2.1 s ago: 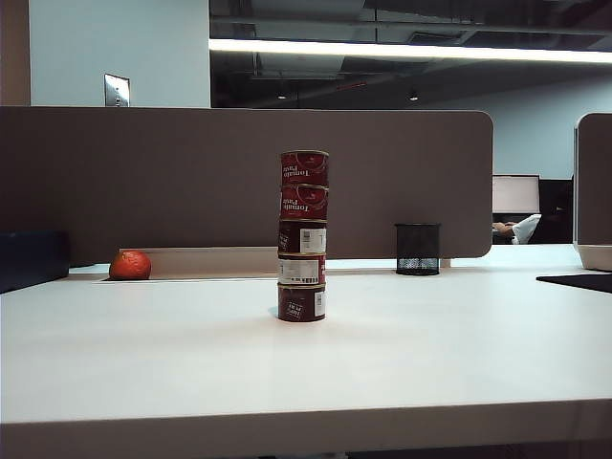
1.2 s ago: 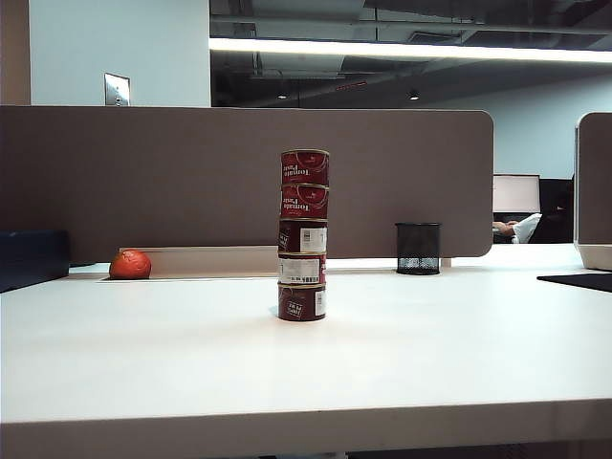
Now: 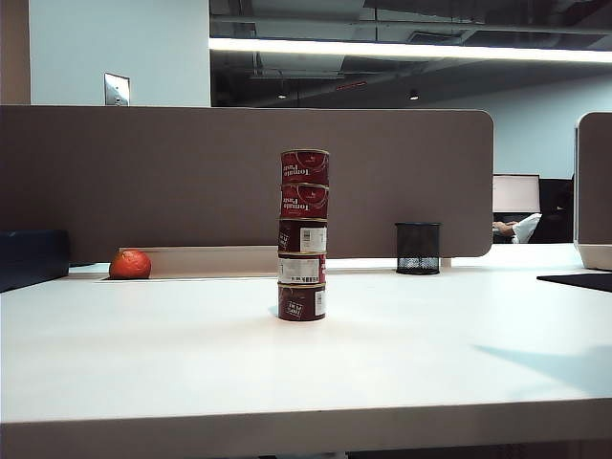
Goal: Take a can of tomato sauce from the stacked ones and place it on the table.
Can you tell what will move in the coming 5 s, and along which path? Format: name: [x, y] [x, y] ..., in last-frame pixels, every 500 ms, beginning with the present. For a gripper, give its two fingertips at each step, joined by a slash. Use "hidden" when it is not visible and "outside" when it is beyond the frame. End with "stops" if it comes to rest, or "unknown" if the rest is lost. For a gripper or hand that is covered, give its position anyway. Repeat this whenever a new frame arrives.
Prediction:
red tomato paste can: [305, 167] [305, 167] [305, 167] [305, 167] [305, 167] [305, 167] [304, 167] [299, 165] [299, 165] [299, 158] [295, 131]
robot's right gripper: outside outside outside/[381, 18] [304, 48]/[356, 106] [280, 101]/[335, 143] [280, 125]/[336, 161] [280, 132]/[336, 166] [261, 149]/[318, 181] [273, 157]/[316, 180] [276, 159]/[313, 178] [273, 125]/[309, 144]

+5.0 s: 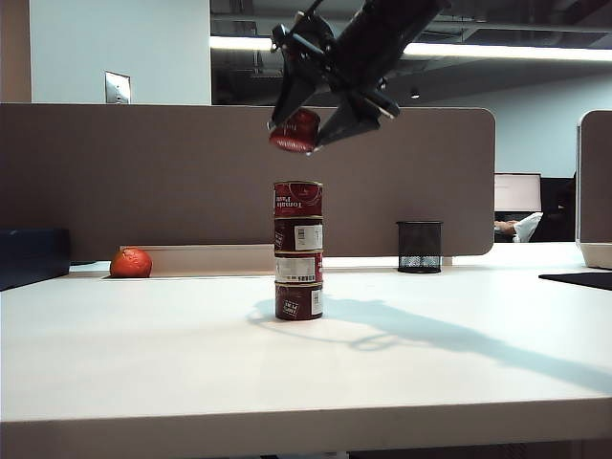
red tomato paste can: [295, 130] [336, 134] [384, 128] [422, 118] [462, 123] [497, 162] [501, 216] [511, 283] [508, 299] [508, 305] [508, 307]
robot's right gripper: [273, 123]/[309, 142] [318, 132]/[355, 142] [366, 127]/[400, 134] [402, 118]/[436, 125] [442, 107]/[479, 115] [474, 175]/[514, 183] [478, 216]/[519, 224] [488, 282]/[530, 289] [489, 305]/[531, 310] [475, 308]/[543, 317] [476, 245]/[543, 255]

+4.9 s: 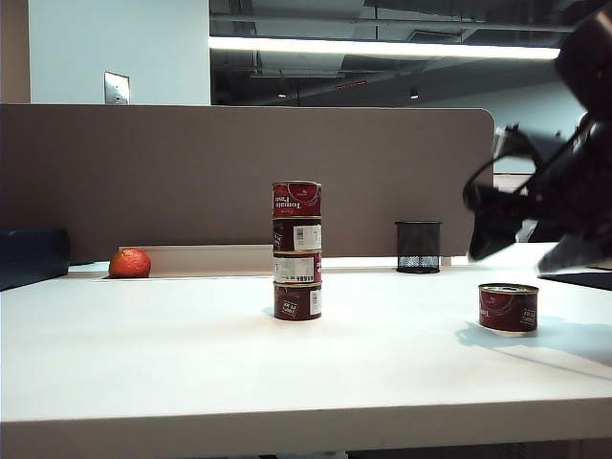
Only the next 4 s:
robot's right gripper: [473, 257]/[542, 267] [580, 147]/[583, 148] [603, 84]/[606, 84] outside outside outside outside stops

